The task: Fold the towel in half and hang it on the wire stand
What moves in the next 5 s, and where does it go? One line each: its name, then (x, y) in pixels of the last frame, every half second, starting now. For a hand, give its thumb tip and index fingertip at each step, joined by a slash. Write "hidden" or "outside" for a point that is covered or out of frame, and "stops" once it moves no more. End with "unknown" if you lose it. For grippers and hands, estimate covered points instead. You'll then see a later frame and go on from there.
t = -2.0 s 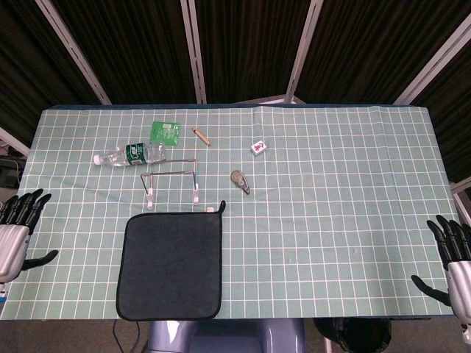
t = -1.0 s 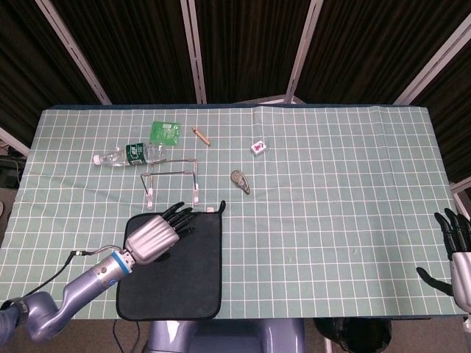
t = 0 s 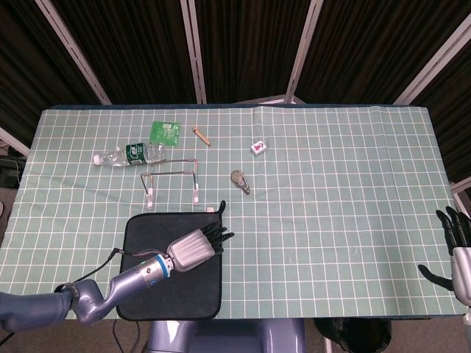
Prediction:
blue and dark grey towel: (171, 266) (171, 266) (171, 266) (170, 266) (168, 266) (160, 265) (153, 265) (150, 266) (147, 266) stops
left hand: (210, 257)/(223, 250) (219, 259)/(231, 253) (219, 258)/(229, 254) (218, 257)/(225, 254) (212, 256)/(219, 253) (190, 255)/(196, 251) (161, 258)/(168, 254) (147, 264)/(153, 259) (139, 265)/(145, 260) (132, 262)/(140, 256) (127, 263)/(142, 248)
right hand: (419, 265)/(437, 211) (419, 265)/(437, 211) (420, 266)/(439, 211) (420, 266)/(437, 212) (418, 267)/(435, 212) (415, 269)/(430, 214) (412, 270)/(426, 215) stops

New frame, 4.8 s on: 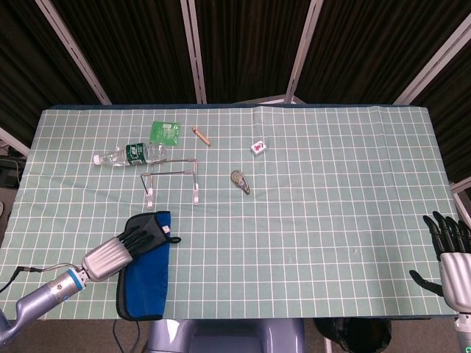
left hand: (131, 262)/(141, 254) (120, 265)/(145, 236) (163, 244)/(180, 229) (175, 242)/(188, 229) (166, 239)/(179, 225) (153, 236)/(166, 219) (130, 233)/(141, 217) (111, 233)/(125, 206) (106, 233)/(126, 191) (132, 231)/(150, 199) (152, 226)/(163, 205)

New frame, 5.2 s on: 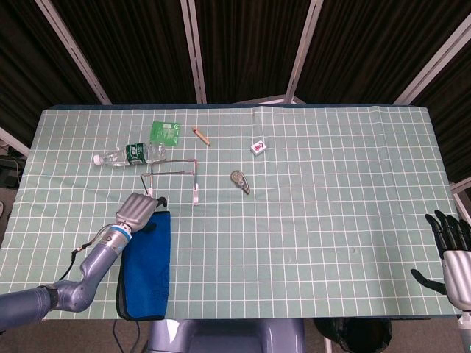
blue and dark grey towel: (144, 265) (144, 265) (144, 265) (144, 265) (145, 267) (145, 267) (145, 260) (147, 233) (145, 203) (151, 188) (166, 181)
left hand: (156, 225)/(166, 206) (157, 226)/(165, 208) (160, 226)/(166, 212) (160, 225)/(166, 212) (158, 227)/(161, 220) (158, 227)/(161, 220) (153, 224)/(157, 215) (135, 209)/(139, 200) (128, 186)/(133, 175) (140, 169)/(144, 159) (153, 161)/(158, 151)

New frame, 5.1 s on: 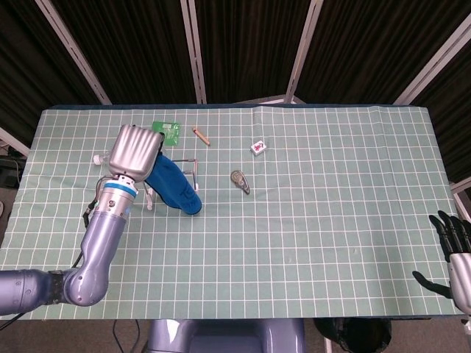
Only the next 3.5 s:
left hand: (155, 160)/(160, 149) (147, 149)/(152, 140) (158, 144)/(163, 136) (171, 146)/(176, 138) (181, 153)/(185, 145) (187, 170)/(202, 124) (177, 163)/(188, 110) (95, 198)/(90, 141)

